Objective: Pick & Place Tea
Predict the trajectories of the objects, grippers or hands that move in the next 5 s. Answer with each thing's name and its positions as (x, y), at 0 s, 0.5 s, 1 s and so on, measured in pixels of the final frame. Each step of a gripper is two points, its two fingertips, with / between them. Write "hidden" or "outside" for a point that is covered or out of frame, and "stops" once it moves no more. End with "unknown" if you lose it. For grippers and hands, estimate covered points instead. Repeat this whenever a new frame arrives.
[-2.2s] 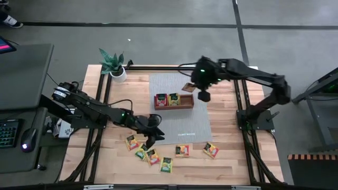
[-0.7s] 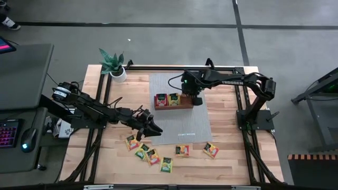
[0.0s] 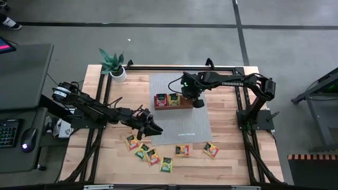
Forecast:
robot's left gripper: (163, 131)/(161, 134) (163, 131)/(161, 134) (163, 131)/(161, 134) (162, 132)/(161, 134) (162, 132)/(161, 135) (162, 133)/(161, 136) (162, 142)/(163, 144) (173, 154)/(175, 157) stops
robot's right gripper: (189, 95)/(189, 95) (188, 96)/(188, 96) (188, 95)/(188, 95) (189, 95)/(188, 92) (191, 90)/(192, 84) (189, 107)/(189, 107) (188, 137)/(188, 137) (191, 152)/(191, 152) (189, 154)/(189, 154) (188, 152)/(188, 152) (186, 155)/(186, 155)

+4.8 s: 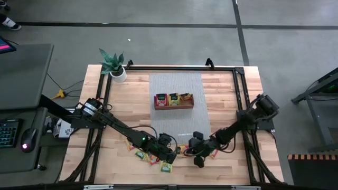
orange tea packet: (182, 150) (181, 153) (181, 154) (181, 154) (180, 154) (180, 154) (180, 153) (180, 151) (179, 120) (178, 102) (177, 97)
robot's left gripper: (171, 152)/(174, 154) (171, 152)/(174, 154) (173, 152)/(176, 152) (175, 152)/(179, 152) (176, 153)/(179, 153) (177, 153)/(177, 153) (176, 153)/(176, 153) (177, 149)/(177, 149) (181, 118)/(181, 118) (179, 99)/(179, 99) (180, 93)/(180, 93)
robot's right gripper: (187, 154)/(187, 154) (187, 155)/(187, 155) (186, 155)/(186, 155) (186, 155)/(186, 155) (185, 155)/(185, 155) (185, 155)/(185, 155) (188, 150)/(188, 150) (200, 133)/(200, 133) (210, 118)/(210, 118) stops

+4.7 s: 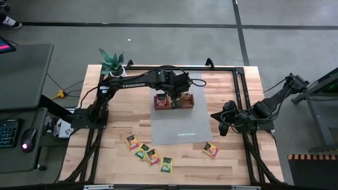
robot's left gripper: (179, 94)/(179, 94) (180, 93)/(180, 93) (186, 94)/(186, 94) (182, 100)/(182, 100) (183, 102)/(183, 102) (184, 104)/(184, 104) (182, 104)/(182, 104) (183, 105)/(183, 105) (183, 105)/(183, 105) (183, 104)/(183, 104) (182, 98)/(183, 106)
robot's right gripper: (211, 116)/(211, 116) (212, 117)/(212, 117) (212, 118)/(212, 118) (206, 112)/(206, 111) (198, 109)/(200, 103) (192, 106)/(192, 101) (184, 108)/(184, 103) (184, 106)/(184, 102) (184, 106)/(184, 105) stops

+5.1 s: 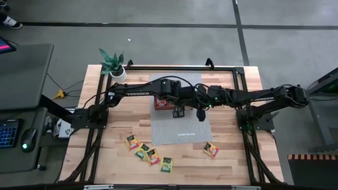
orange tea packet: hidden (184, 100) (194, 98) (192, 97) (189, 97) (187, 97) stops
robot's left gripper: (180, 96)/(181, 105) (171, 86)/(174, 96) (178, 88)/(182, 98) (184, 98)/(188, 107) (177, 97)/(182, 105) (176, 97)/(181, 105) (176, 97)/(181, 105) (175, 97)/(180, 105) (173, 99)/(178, 107) (178, 110)/(182, 118) (191, 125)/(195, 130)
robot's right gripper: (185, 105)/(185, 105) (187, 98)/(187, 98) (196, 95)/(196, 95) (190, 92)/(190, 92) (186, 94)/(186, 94) (185, 94)/(185, 94) (185, 93)/(186, 93) (185, 94)/(186, 91) (189, 85)/(190, 82) (208, 91)/(208, 90) (217, 108)/(217, 108)

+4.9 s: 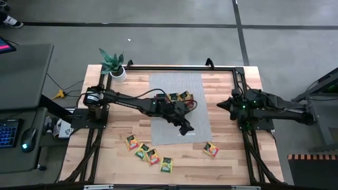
orange tea packet: (211, 150) (211, 150) (211, 150) (211, 150) (211, 150) (209, 152) (207, 153) (206, 153) (205, 154) stops
robot's left gripper: (190, 123)/(194, 129) (189, 132)/(193, 137) (193, 137)/(196, 141) (194, 146)/(197, 151) (201, 148)/(205, 153) (202, 151)/(206, 154) (201, 149)/(206, 152) (196, 148)/(202, 151) (194, 148)/(200, 151) (194, 150)/(200, 154) (194, 152)/(200, 156)
robot's right gripper: (216, 105)/(216, 105) (213, 116)/(213, 116) (215, 142)/(215, 142) (216, 155)/(216, 155) (215, 154)/(215, 154) (214, 153)/(214, 153) (211, 157)/(211, 157) (211, 158)/(211, 158) (210, 157)/(210, 157) (206, 157)/(206, 157) (204, 156)/(204, 156)

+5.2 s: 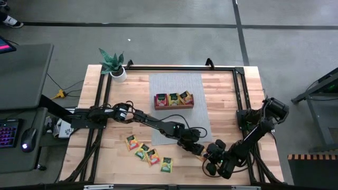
orange tea packet: (203, 155) (203, 155) (202, 156) (200, 147) (191, 122) (186, 107) (184, 97) stops
robot's left gripper: (194, 153)/(199, 156) (197, 154)/(197, 154) (196, 153)/(196, 153) (195, 148)/(195, 148) (184, 120)/(184, 120) (181, 105)/(181, 105) (182, 95)/(182, 95) (182, 95)/(182, 95) (182, 96)/(182, 96) (181, 97)/(181, 97) (179, 95)/(179, 98)
robot's right gripper: (204, 156)/(204, 156) (203, 156)/(203, 156) (205, 153)/(205, 153) (213, 139)/(213, 139) (214, 134)/(214, 134) (212, 130)/(212, 130) (209, 126)/(209, 126) (208, 124)/(208, 124) (208, 124)/(208, 124) (206, 127)/(206, 127) (205, 130)/(205, 130)

